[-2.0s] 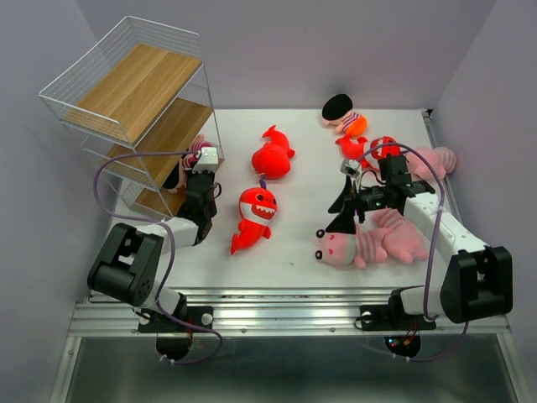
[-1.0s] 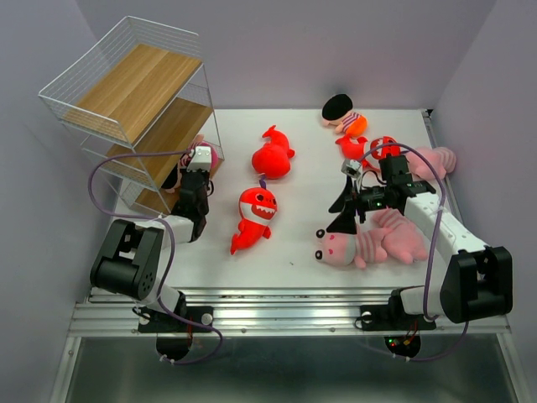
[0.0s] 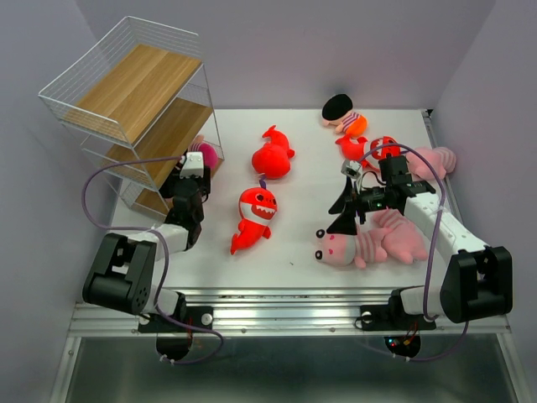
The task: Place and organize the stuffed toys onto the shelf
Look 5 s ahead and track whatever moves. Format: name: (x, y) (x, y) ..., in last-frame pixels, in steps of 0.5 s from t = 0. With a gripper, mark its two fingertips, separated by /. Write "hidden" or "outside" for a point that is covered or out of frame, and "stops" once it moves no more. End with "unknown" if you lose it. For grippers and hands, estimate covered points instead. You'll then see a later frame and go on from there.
doll with orange shorts: (344, 115) (344, 115) (344, 115) (344, 115) (344, 115) (344, 115) (344, 115) (344, 115) (343, 114) (349, 87) (340, 145)
robot's left gripper: (176, 173)/(198, 172) (177, 179)/(204, 178) (201, 160)/(231, 164) (200, 162)/(230, 163) (178, 177)/(207, 178) (183, 198)/(209, 201) (194, 204)/(218, 207) (203, 199)/(227, 199) (208, 198)/(230, 197) (243, 190)/(266, 191) (276, 170)/(301, 174)
robot's right gripper: (326, 230)/(328, 212) (326, 230)/(328, 213) (327, 232)/(328, 214) (327, 233)/(328, 214) (342, 172)/(361, 157) (401, 144)/(429, 140) (364, 122)/(384, 119) (352, 123)/(370, 130) (358, 124)/(358, 124) (367, 99)/(367, 99) (364, 154)/(364, 154)

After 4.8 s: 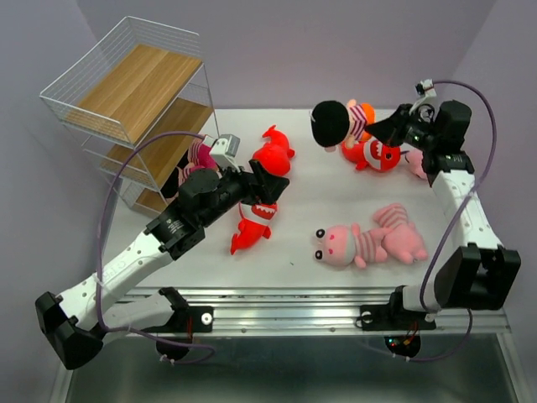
doll with orange shorts: (341, 123) (337, 177) (338, 186) (309, 207) (299, 222) (303, 226) (306, 225) (300, 218) (276, 206) (228, 193) (205, 198)
robot's left gripper: (264, 177)/(287, 180) (294, 178)/(321, 184) (315, 182)/(323, 184) (287, 204)/(287, 204) (277, 222)/(277, 222) (286, 224)/(286, 224) (288, 222)/(288, 222) (261, 187)/(279, 208) (212, 137)/(238, 159) (222, 143)/(248, 161) (202, 151)/(225, 168)
robot's right gripper: (366, 127)/(366, 127) (364, 174)/(364, 174) (362, 188)/(362, 188) (354, 217)/(360, 193) (346, 224)/(345, 207) (332, 231)/(335, 218) (325, 228)/(326, 224) (325, 220)/(325, 219) (295, 210)/(295, 210) (246, 195)/(246, 195) (223, 198)/(223, 198)

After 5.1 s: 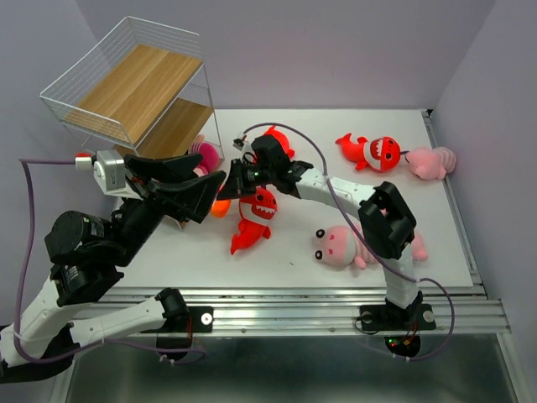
doll with orange shorts: (201, 199) hidden hidden hidden hidden hidden hidden hidden hidden hidden (161, 196)
robot's left gripper: (206, 153)/(229, 170) (211, 157)/(234, 174) (214, 163)/(236, 179) (214, 165)/(236, 180) (215, 167)/(236, 182) (214, 168)/(235, 183) (217, 170)/(239, 185) (211, 171)/(233, 184) (212, 174)/(233, 186) (206, 173)/(229, 184) (252, 187)/(280, 194)
robot's right gripper: (218, 199)/(219, 199) (198, 199)/(198, 199) (187, 198)/(188, 197) (181, 197)/(182, 197) (179, 202)/(181, 201) (183, 202)/(185, 201) (181, 202)/(187, 199) (177, 206)/(192, 197) (177, 206)/(193, 190) (254, 208)/(258, 185) (317, 233)/(324, 207)

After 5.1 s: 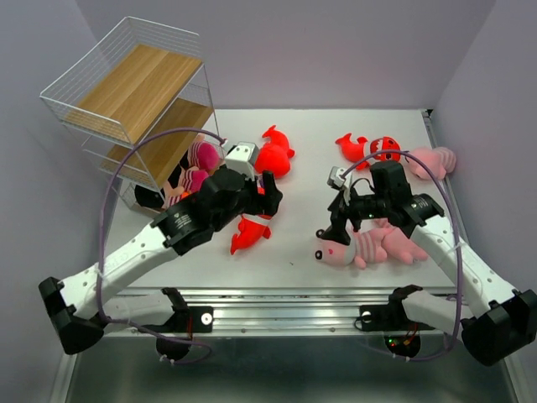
red shark plush: (255, 217) (255, 217) (255, 217) (275, 221) (316, 212) (322, 209) (323, 205) (318, 209) (311, 217) (305, 225) (302, 225)
robot's left gripper: (254, 188)/(280, 194) (242, 188)/(265, 190) (253, 200)/(257, 200) (271, 202)/(271, 202) (304, 193)/(304, 193) (312, 193)/(312, 193) (306, 195)/(310, 190) (274, 190)/(292, 187) (267, 213)/(281, 227) (279, 219)/(288, 227) (281, 216)/(281, 216)
robot's right gripper: (320, 236)/(327, 210) (323, 239)/(331, 214) (322, 242)/(327, 217) (318, 237)/(321, 212) (306, 217)/(321, 196) (325, 214)/(335, 204) (329, 209)/(329, 209) (319, 218)/(319, 218) (308, 225)/(308, 225) (309, 229)/(309, 229) (310, 229)/(310, 213)

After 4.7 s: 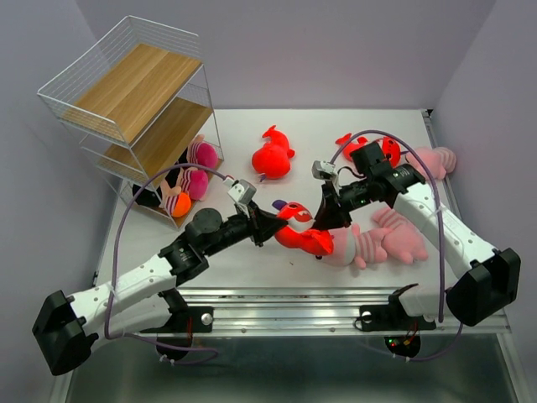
red shark plush: (302, 229) (302, 222) (303, 215) (303, 207) (298, 203) (266, 152) (222, 123) (199, 112) (191, 108) (185, 105) (179, 109)
robot's left gripper: (286, 219)/(286, 219) (275, 211)/(275, 211) (283, 198)/(283, 198) (286, 196)/(286, 196) (276, 191)/(291, 190) (209, 92)/(245, 95) (147, 96)/(182, 97) (154, 103)/(189, 105) (167, 113)/(201, 115) (170, 120)/(203, 123) (161, 124)/(193, 127)
robot's right gripper: (310, 229)/(310, 229) (310, 213)/(316, 186) (323, 222)/(325, 189) (326, 220)/(330, 195) (321, 208)/(321, 207) (301, 171)/(302, 170) (252, 124)/(252, 123) (226, 123)/(227, 121) (207, 122)/(208, 121) (205, 108)/(206, 107) (194, 115)/(198, 112)

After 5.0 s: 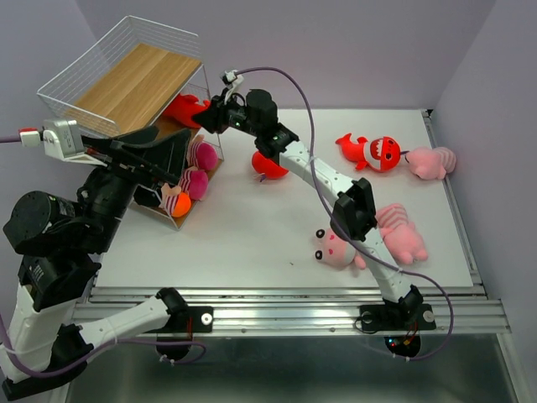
red shark plush: (179, 109) (172, 115) (170, 117) (168, 118) (156, 128) (141, 139) (137, 144) (134, 146) stops
robot's left gripper: (162, 124)/(194, 128) (167, 126)/(198, 129) (167, 126)/(198, 129) (169, 127)/(199, 130) (170, 130)/(200, 132) (163, 137)/(190, 140) (163, 141)/(189, 144) (161, 142)/(186, 145) (157, 145)/(181, 148) stops
robot's right gripper: (193, 115)/(199, 111) (189, 119)/(205, 107) (197, 113)/(203, 108) (199, 112)/(200, 111) (194, 114)/(195, 113) (176, 141)/(177, 141) (168, 149)/(169, 149) (161, 153)/(163, 154) (152, 162)/(157, 163) (154, 165)/(155, 165) (151, 168)/(157, 167)

